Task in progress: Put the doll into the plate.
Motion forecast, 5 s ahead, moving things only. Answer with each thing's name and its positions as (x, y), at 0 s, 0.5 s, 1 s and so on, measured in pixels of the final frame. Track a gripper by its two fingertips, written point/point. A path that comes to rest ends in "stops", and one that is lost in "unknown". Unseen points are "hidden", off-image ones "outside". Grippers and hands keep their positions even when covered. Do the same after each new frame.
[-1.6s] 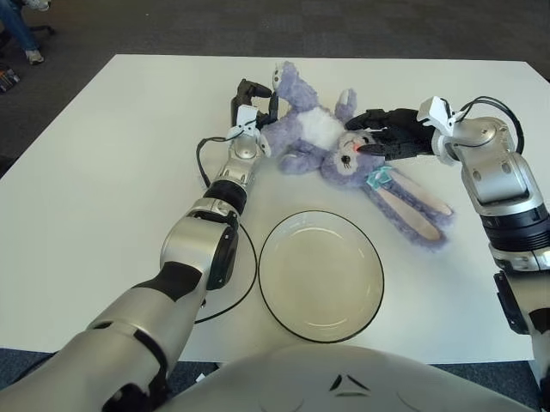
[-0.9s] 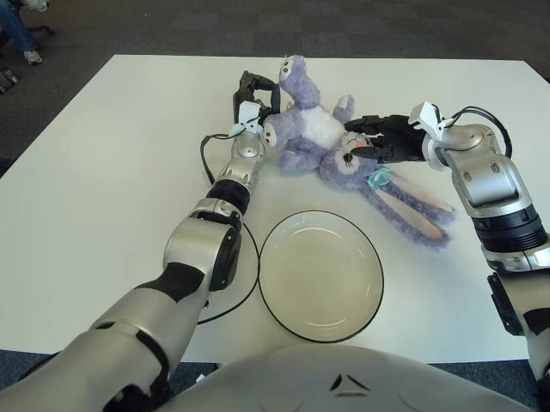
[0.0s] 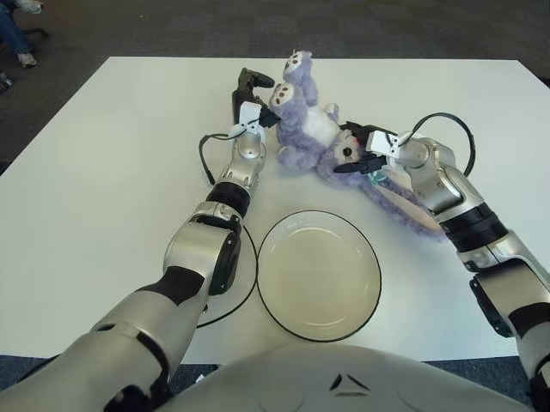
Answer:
purple plush rabbit: (333, 144) (331, 144) (329, 143) (330, 143) (331, 143) (333, 142) (340, 144) (351, 140) (360, 126) (362, 101) (356, 106)
left gripper: (279, 85)/(274, 83) (278, 83)/(274, 82) (278, 82)/(273, 81) (277, 81)/(273, 80) (275, 81)/(271, 80) (273, 84)/(268, 83) (268, 87)/(263, 86) (261, 89)/(257, 89) (253, 92)/(250, 92) (250, 97)/(247, 98) (251, 99)/(247, 100)
right gripper: (333, 170)/(340, 126) (329, 169)/(335, 126) (328, 168)/(333, 126) (332, 166)/(336, 126) (334, 164)/(340, 126) (338, 163)/(342, 126) (346, 166)/(349, 129) (357, 164)/(360, 125) (365, 155)/(371, 116) (372, 138)/(379, 89) (372, 148)/(373, 91)

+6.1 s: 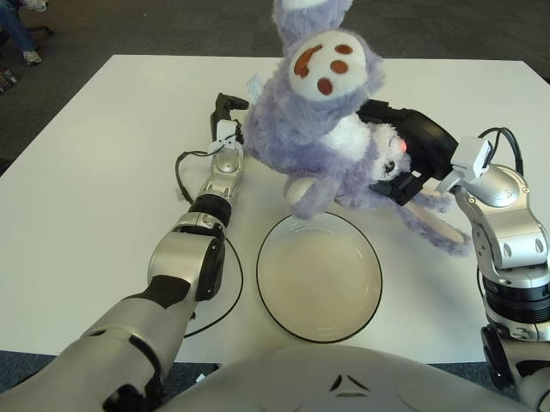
purple plush rabbit: (337, 133) (333, 151) (330, 160) (330, 166) (331, 171) (334, 176) (334, 185) (328, 224) (325, 253) stops
right gripper: (370, 186)/(353, 116) (374, 204)/(356, 133) (377, 212)/(359, 140) (379, 216)/(360, 143) (380, 219)/(360, 146) (383, 222)/(353, 151) (380, 227)/(349, 156) (378, 228)/(345, 160) (381, 228)/(341, 161) (386, 227)/(343, 156) (391, 224)/(347, 148)

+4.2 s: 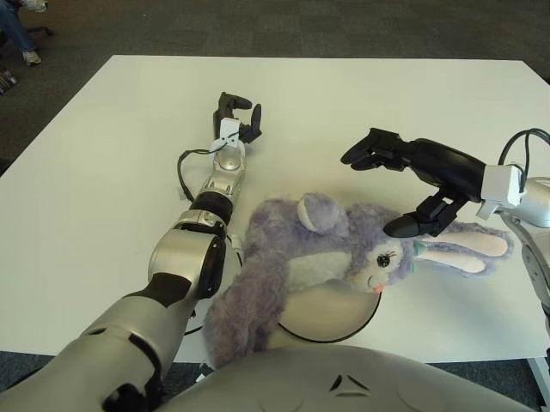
left gripper: (259, 104)/(253, 105) (259, 104)/(253, 105) (260, 104)/(253, 105) (259, 102)/(253, 103) (255, 100)/(250, 99) (250, 102)/(246, 100) (249, 105)/(245, 102) (249, 108)/(245, 106) (247, 110)/(244, 108) (247, 112)/(244, 110) (246, 115)/(243, 112)
right gripper: (383, 229)/(340, 161) (388, 226)/(345, 153) (399, 197)/(363, 123) (404, 158)/(391, 85) (400, 134)/(401, 83) (413, 117)/(411, 93) (419, 116)/(412, 109) (417, 121)/(409, 119) (416, 128)/(409, 127) (417, 137)/(410, 136) (410, 143)/(404, 142)

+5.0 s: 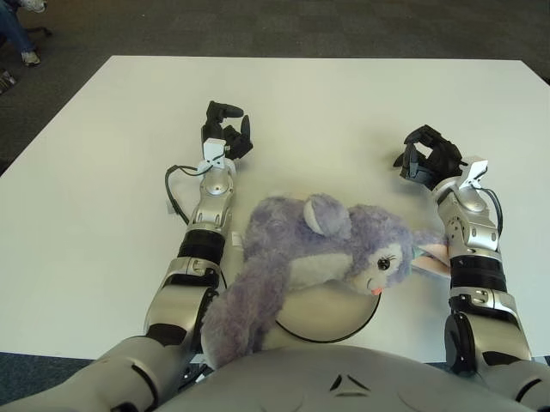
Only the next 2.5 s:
purple plush rabbit: (325, 259) (318, 243) (316, 221) (315, 218) (311, 221) (310, 222)
left gripper: (246, 115)/(243, 112) (247, 118)/(245, 116) (249, 121)/(246, 119) (249, 126)/(247, 124) stops
right gripper: (410, 143)/(404, 142) (412, 143)/(411, 137) (414, 140)/(416, 134) (419, 141)/(417, 136) (424, 139)/(420, 136) (425, 137)/(420, 135)

